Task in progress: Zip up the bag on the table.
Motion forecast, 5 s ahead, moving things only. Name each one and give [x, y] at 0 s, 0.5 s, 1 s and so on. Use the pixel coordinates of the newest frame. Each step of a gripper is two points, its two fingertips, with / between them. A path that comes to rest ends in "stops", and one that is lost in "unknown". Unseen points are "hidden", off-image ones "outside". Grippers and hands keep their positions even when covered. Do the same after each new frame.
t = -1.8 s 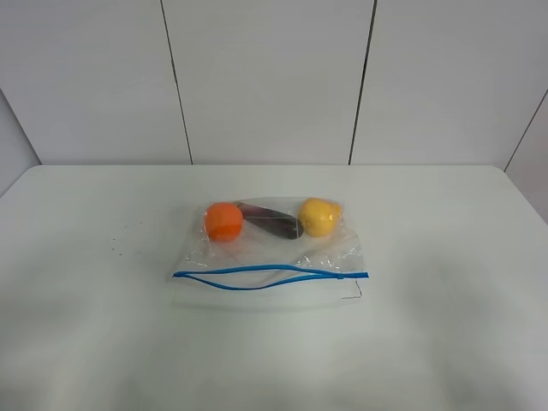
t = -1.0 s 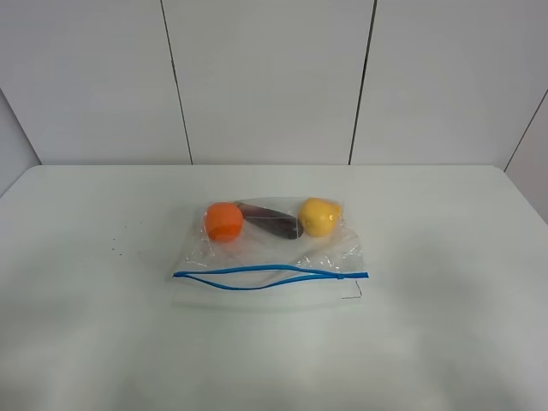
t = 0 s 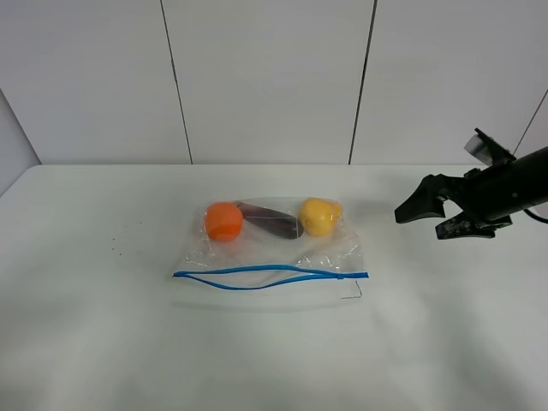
clear zip bag with fruit: [271, 241] [271, 241] [271, 241] [269, 238] [267, 233] [267, 234] [268, 237] [269, 236] [270, 231] [270, 226] [271, 223]
right gripper: [396, 217]/[437, 233] [355, 234]/[381, 252] [321, 247]/[335, 267] [319, 252]/[328, 265] [322, 255]/[326, 263] [328, 254]/[331, 260] [336, 252]/[338, 258] [341, 247]/[343, 253] [342, 239]/[345, 246] [344, 231]/[347, 238] [345, 226]/[348, 233]

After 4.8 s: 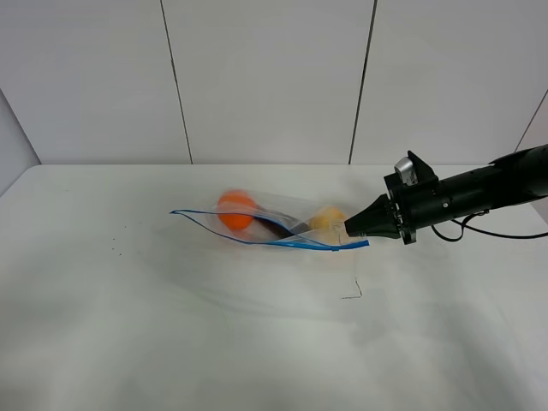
left gripper: outside outside outside [39, 134]/[36, 155] [138, 164]/[148, 202] [221, 190]/[237, 237] [267, 208]/[277, 247] [313, 225]/[316, 257] [333, 235]/[333, 256] [332, 237]/[332, 245] [331, 237]/[331, 242]

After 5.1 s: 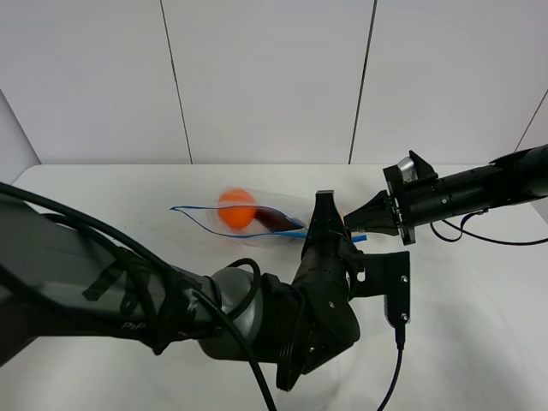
left gripper: [331, 237]/[331, 241] [330, 238]/[330, 242] [328, 239]/[328, 243] [288, 236]/[288, 241] [227, 232]/[227, 236] [200, 231]/[200, 235] [190, 229]/[190, 233] [182, 228]/[182, 233] [175, 228]/[175, 234] [168, 229]/[168, 235] [167, 220]/[170, 244]
right gripper: [344, 220]/[347, 228] [343, 222]/[346, 229] [342, 223]/[345, 230] [343, 224]/[346, 231] [344, 228]/[347, 235] stops

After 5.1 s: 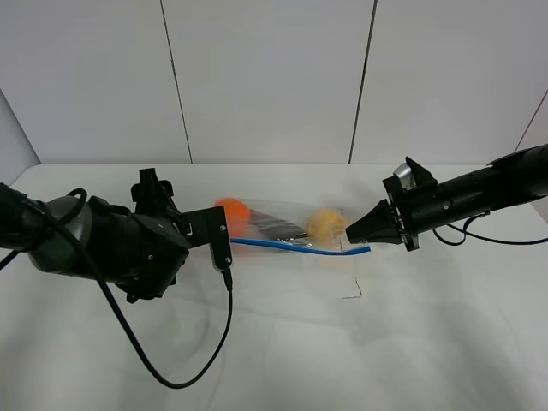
left gripper: [167, 218]/[170, 247] [162, 209]/[175, 245] [137, 189]/[153, 227] [97, 159]/[109, 194] [56, 128]/[65, 161] outside outside outside outside outside outside

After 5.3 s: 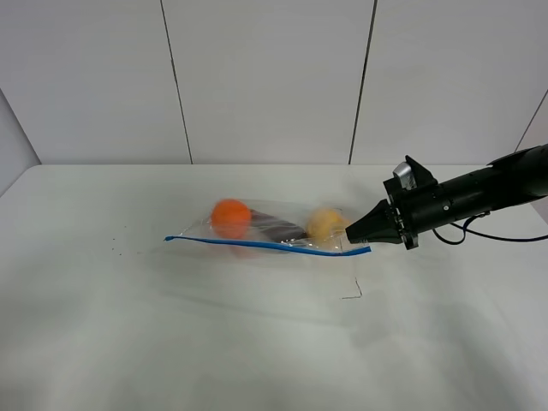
clear zip bag with fruit: [272, 229] [272, 229] [272, 229] [273, 232] [274, 235] [274, 240] [274, 247] [274, 253] stops
right gripper: [346, 232]/[348, 239] [346, 232]/[348, 239] [346, 232]/[348, 239] [344, 229]/[351, 242] [341, 224]/[354, 246] [342, 216]/[362, 243] [374, 227]/[408, 242] [414, 244]/[464, 245] [437, 245]/[495, 244] [458, 241]/[523, 239] [469, 223]/[538, 218]

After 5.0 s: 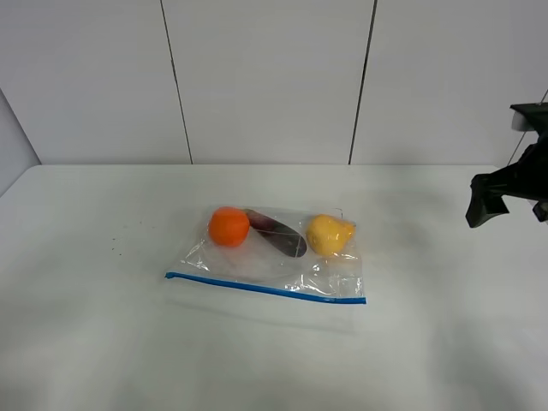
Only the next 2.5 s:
right gripper: [469, 223]/[538, 218] [494, 225]/[546, 225] outside outside outside outside

